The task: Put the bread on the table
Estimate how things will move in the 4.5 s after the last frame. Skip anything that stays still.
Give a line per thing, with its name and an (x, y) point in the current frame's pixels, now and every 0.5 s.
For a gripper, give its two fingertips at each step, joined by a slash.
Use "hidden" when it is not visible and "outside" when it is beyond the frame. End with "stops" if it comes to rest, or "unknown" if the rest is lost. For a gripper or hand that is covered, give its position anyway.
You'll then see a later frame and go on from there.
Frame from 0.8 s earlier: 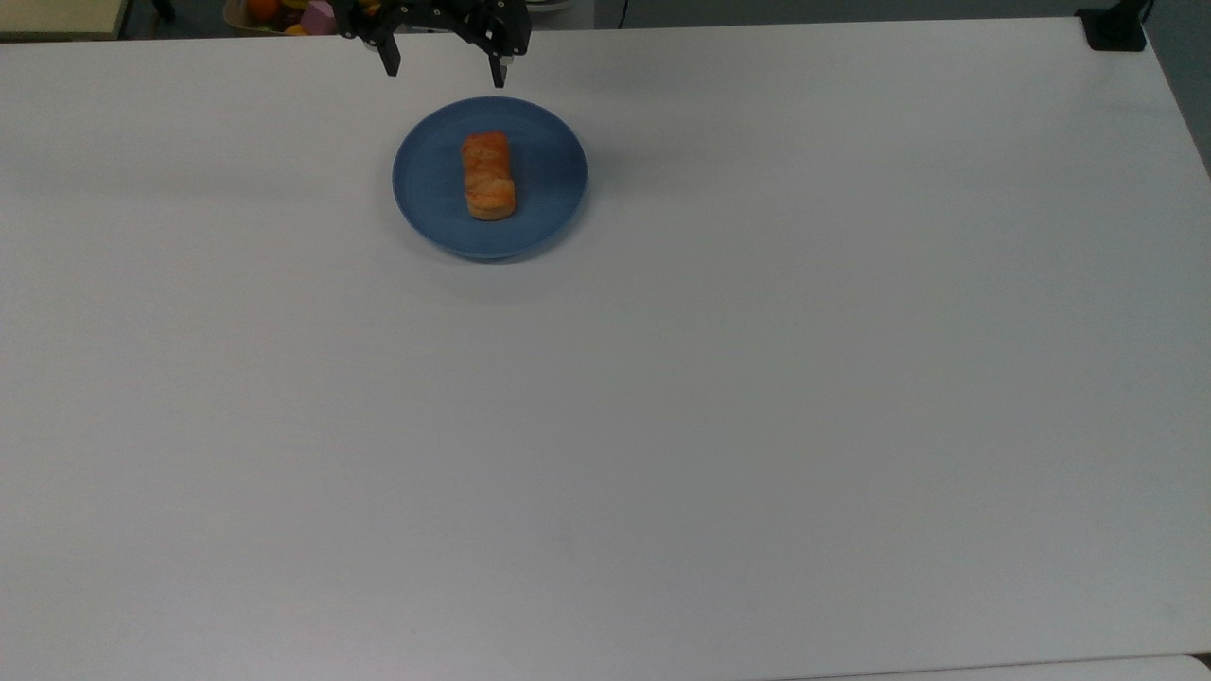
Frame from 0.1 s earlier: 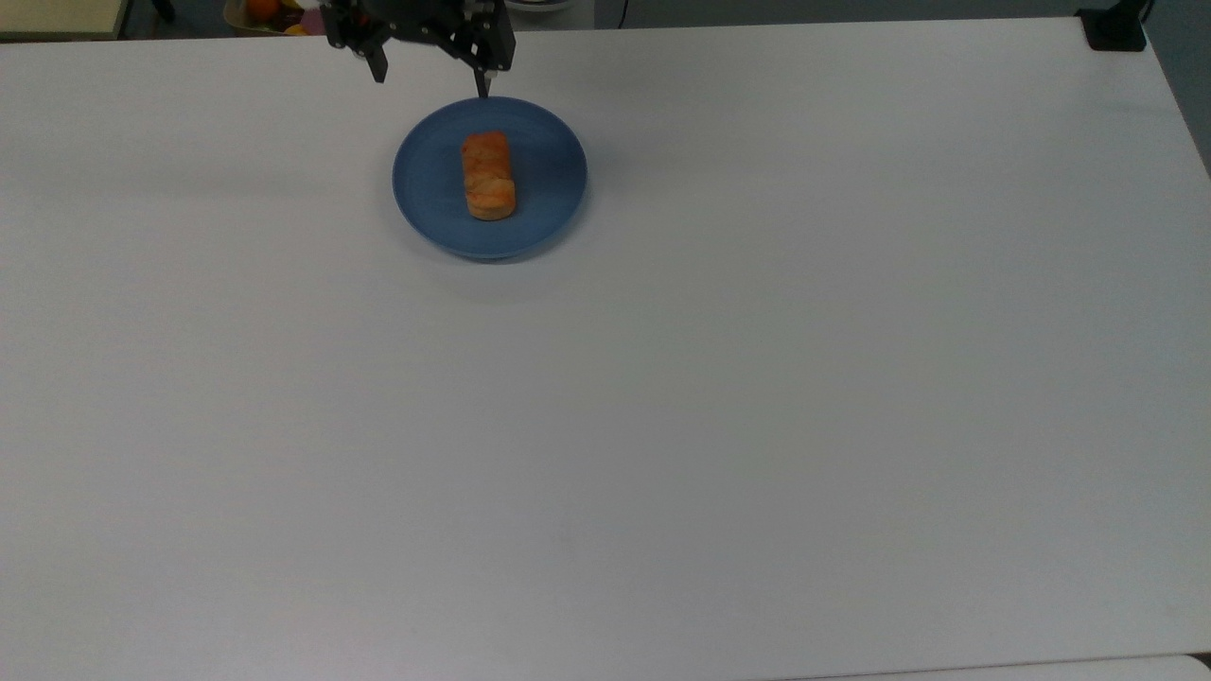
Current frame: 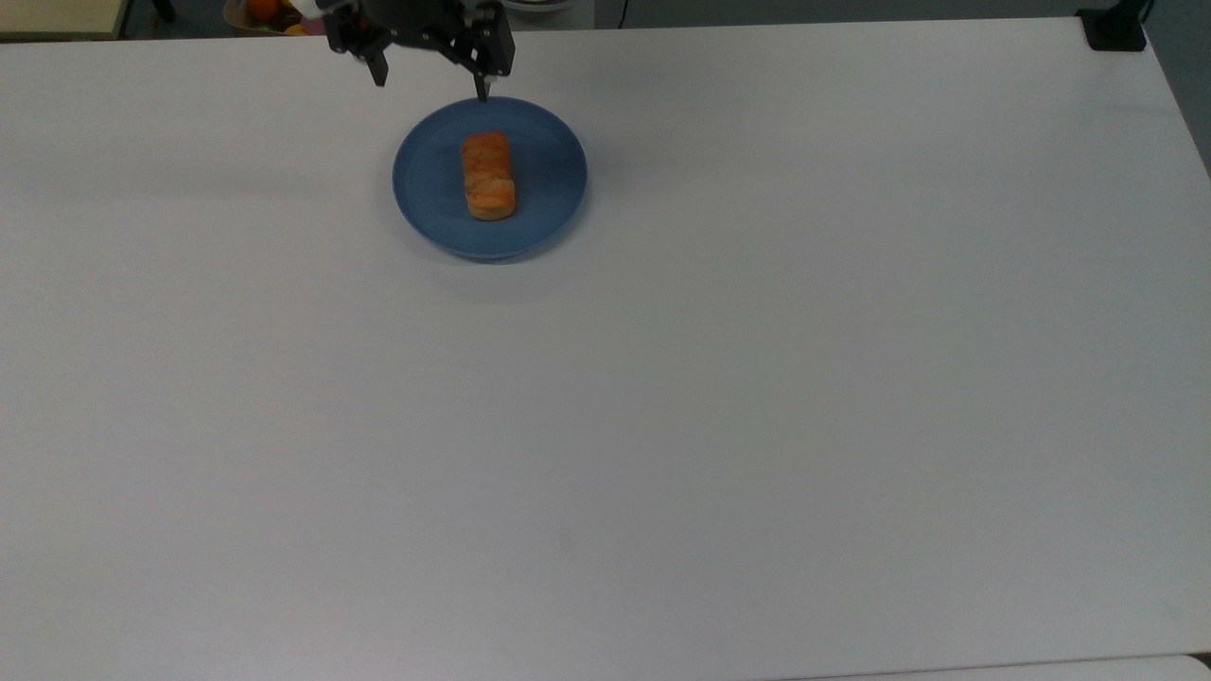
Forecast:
golden brown bread roll: (488, 176) (488, 176) (489, 176) (488, 177) (468, 166) (447, 198) (461, 324) (483, 372) (493, 384) (498, 393)
gripper: (389, 83)/(480, 97) (417, 142)/(496, 151) (461, 167)/(525, 170) (483, 176)/(502, 177) (464, 161)/(475, 161) (441, 182)/(451, 181) (452, 335)/(462, 335) (480, 369)/(492, 368) (447, 388)/(511, 387) (423, 379)/(511, 381)

